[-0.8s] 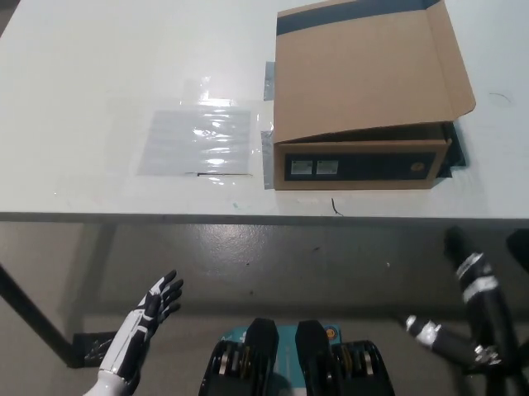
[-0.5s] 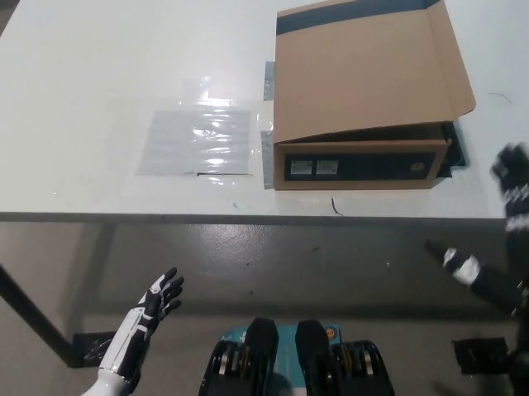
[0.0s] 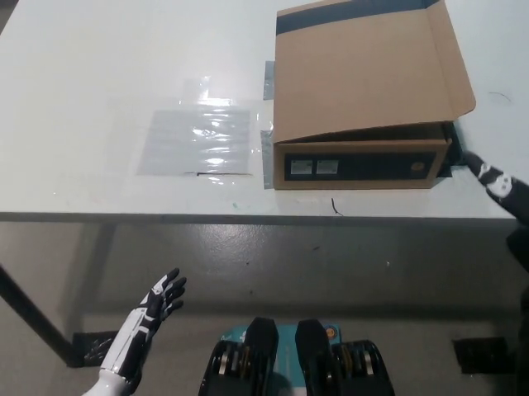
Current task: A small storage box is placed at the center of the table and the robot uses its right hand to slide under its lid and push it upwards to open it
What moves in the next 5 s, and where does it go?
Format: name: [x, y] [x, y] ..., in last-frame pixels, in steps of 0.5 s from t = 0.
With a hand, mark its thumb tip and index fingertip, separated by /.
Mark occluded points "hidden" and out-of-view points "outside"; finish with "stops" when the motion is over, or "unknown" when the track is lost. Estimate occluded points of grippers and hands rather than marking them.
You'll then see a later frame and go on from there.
brown cardboard box with hinged lid: [366, 97] [366, 97] [366, 97] [366, 97] [365, 96] [363, 94] [360, 87] [346, 85] [313, 87] [283, 87] [282, 85]
left robot hand: [158, 295]/[178, 270] [159, 298]/[179, 271] [159, 299]/[179, 272] [159, 299]/[179, 272] [159, 299]/[179, 273] [159, 299]/[180, 273] [159, 299]/[180, 273] [159, 297]/[181, 271] [161, 293]/[182, 267] [162, 288]/[184, 262] [163, 286]/[185, 260]
right robot hand: [465, 156]/[527, 104] [473, 101]/[520, 66] [482, 89]/[508, 71] [474, 92]/[491, 82] [461, 90]/[478, 73] [445, 82]/[463, 63] [411, 46]/[434, 39] [317, 9]/[332, 0] [180, 64]/[198, 43] [127, 144]/[161, 110] [121, 96]/[162, 45]

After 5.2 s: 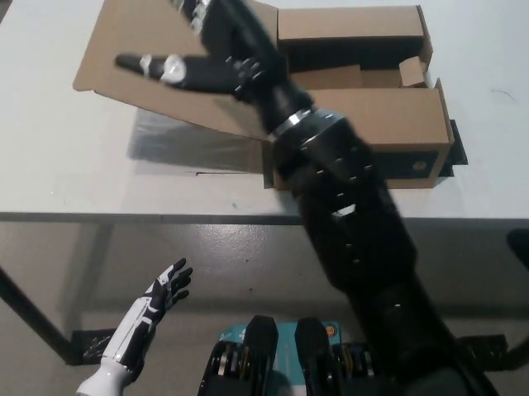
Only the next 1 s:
right robot hand: [117, 59]/[161, 0] [291, 40]/[368, 0] outside

